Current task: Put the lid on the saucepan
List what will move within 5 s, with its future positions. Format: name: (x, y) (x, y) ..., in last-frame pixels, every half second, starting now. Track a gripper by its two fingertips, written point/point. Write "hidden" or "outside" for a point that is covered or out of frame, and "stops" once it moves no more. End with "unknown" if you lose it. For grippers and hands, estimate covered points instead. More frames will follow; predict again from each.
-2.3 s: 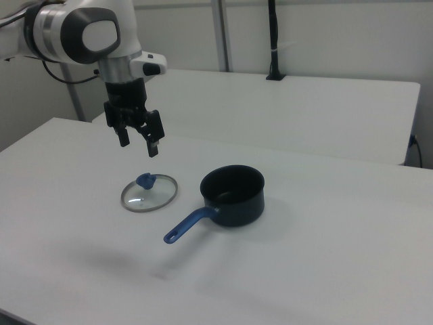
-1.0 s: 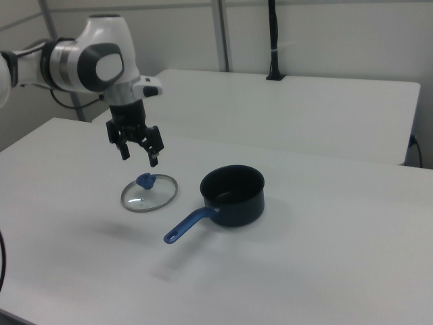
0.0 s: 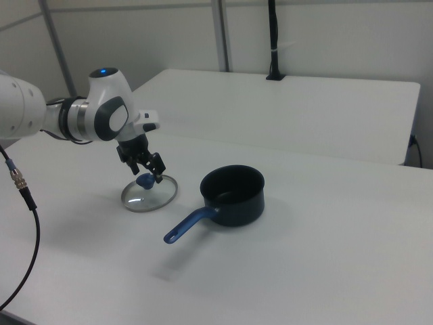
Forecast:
gripper: (159, 181)/(138, 174) (159, 187)/(139, 180) (159, 185)/(140, 178) (156, 185)/(145, 180) (156, 183)/(145, 179) (156, 185)/(145, 180) (157, 186)/(144, 182) (158, 191)/(140, 184) (152, 188)/(131, 181) (154, 181)/(133, 176) (150, 190)/(129, 185)

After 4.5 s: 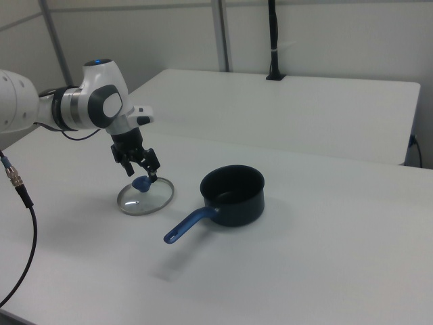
glass lid with blue knob: (145, 196) (145, 196) (145, 196) (147, 195) (148, 195) (149, 192) (149, 184) (161, 176) (180, 170) (199, 166) (214, 172)
gripper: (154, 181)/(133, 175) (150, 189)/(129, 184) (152, 189)/(131, 184) (153, 187)/(135, 182) (153, 186)/(138, 182) (153, 185)/(138, 181) (154, 177)/(139, 173) (161, 162)/(146, 157) (181, 150)/(166, 146) (206, 157)/(191, 151) (229, 165)/(213, 159)

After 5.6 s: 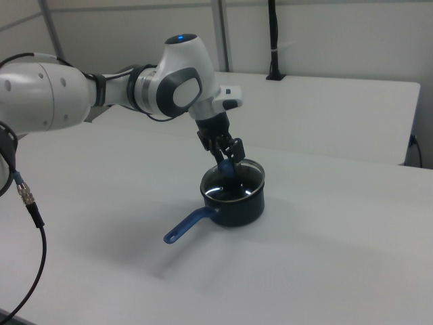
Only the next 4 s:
gripper: (238, 171)/(223, 164) (240, 172)/(225, 165) (239, 171)/(223, 164) (239, 172)/(222, 165) (235, 179)/(217, 173) (232, 184)/(213, 178) (225, 185)/(204, 178) (215, 167)/(189, 160) (185, 144)/(156, 137)

